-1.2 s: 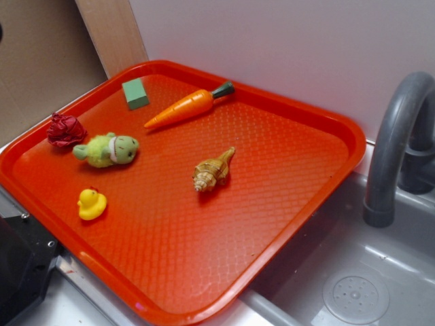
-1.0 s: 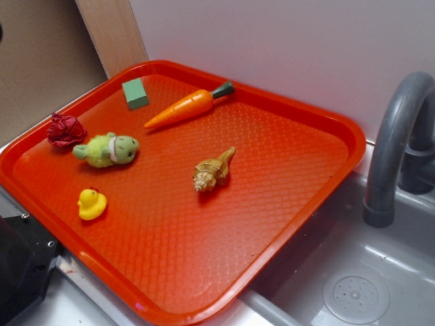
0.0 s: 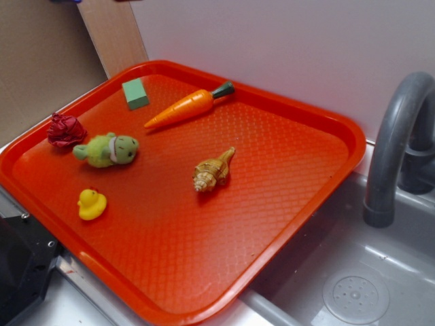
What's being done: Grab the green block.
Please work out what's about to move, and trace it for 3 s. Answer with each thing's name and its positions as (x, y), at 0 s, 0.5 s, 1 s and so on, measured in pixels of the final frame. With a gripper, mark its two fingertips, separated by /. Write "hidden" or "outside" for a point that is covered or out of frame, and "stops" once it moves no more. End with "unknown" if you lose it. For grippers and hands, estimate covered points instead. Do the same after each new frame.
green block: (135, 94) (135, 94) (135, 94) (135, 94) (139, 93) (141, 85) (126, 64)
robot's right gripper: (78, 1)/outside (99, 11)/(147, 2) (103, 67)/(145, 56) (117, 95)/(157, 84) (128, 90)/(162, 79) (136, 95)/(164, 91) (115, 41)/(145, 50)

